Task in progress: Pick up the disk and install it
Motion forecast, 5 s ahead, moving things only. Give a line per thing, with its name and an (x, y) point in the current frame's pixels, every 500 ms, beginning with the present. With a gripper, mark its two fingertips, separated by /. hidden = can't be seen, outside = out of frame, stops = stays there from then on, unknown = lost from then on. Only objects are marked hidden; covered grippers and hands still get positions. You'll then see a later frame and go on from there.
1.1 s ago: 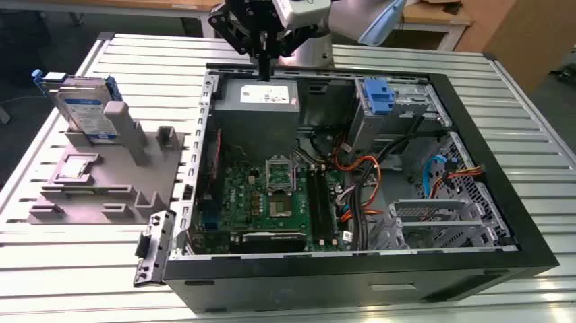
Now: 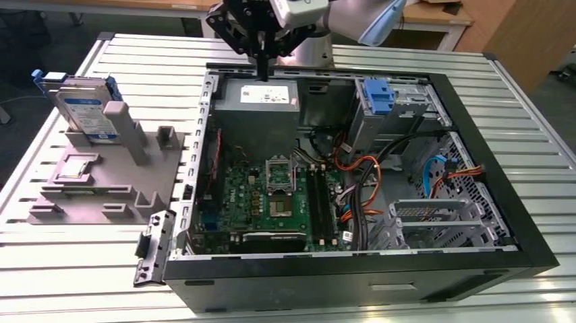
gripper: (264, 78)/(264, 78) (262, 78)/(262, 78) (261, 78)/(261, 78) (260, 78)/(260, 78) (259, 78)/(259, 77) (259, 77)/(259, 77) (258, 77)/(258, 77) (254, 77)/(254, 77) (252, 77)/(252, 77) stops

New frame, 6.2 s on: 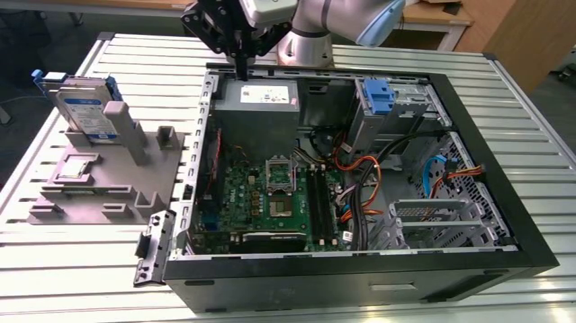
gripper: (244, 77)/(244, 77) (243, 77)/(243, 77) (242, 77)/(241, 77) (239, 77)/(239, 77) (237, 77)/(237, 77) (236, 77)/(236, 77) (235, 77)/(235, 77) stops

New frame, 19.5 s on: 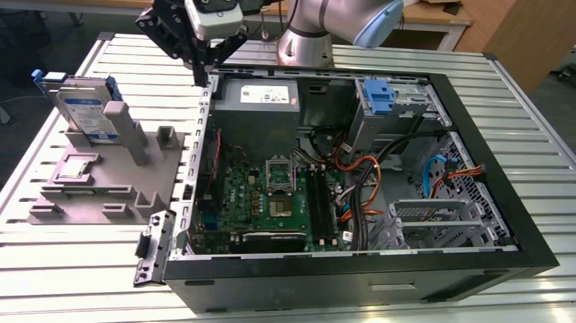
gripper: (204, 83)/(204, 83) (203, 83)/(203, 83) (202, 83)/(201, 83) (201, 84)/(201, 84) (200, 84)/(200, 84) (200, 84)/(200, 84) (199, 84)/(199, 84) (198, 84)/(197, 84) (197, 84)/(197, 84) (192, 85)/(192, 85) (191, 85)/(191, 85)

